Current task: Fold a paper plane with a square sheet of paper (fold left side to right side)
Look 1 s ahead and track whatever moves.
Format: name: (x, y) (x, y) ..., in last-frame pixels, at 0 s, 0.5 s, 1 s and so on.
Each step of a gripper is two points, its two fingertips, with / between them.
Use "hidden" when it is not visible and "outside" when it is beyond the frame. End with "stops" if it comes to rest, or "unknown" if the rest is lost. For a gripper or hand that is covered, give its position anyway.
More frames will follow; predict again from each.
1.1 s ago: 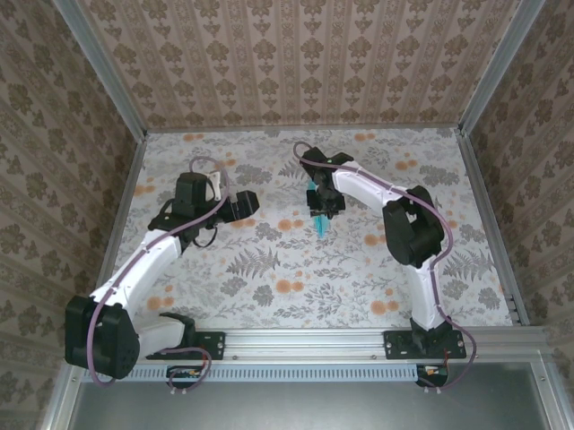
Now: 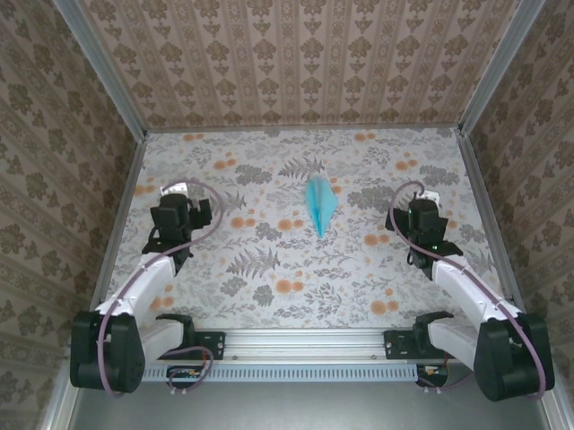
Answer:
robot's right gripper: (397, 211)/(430, 218) (385, 202)/(416, 204) (384, 198)/(414, 198)

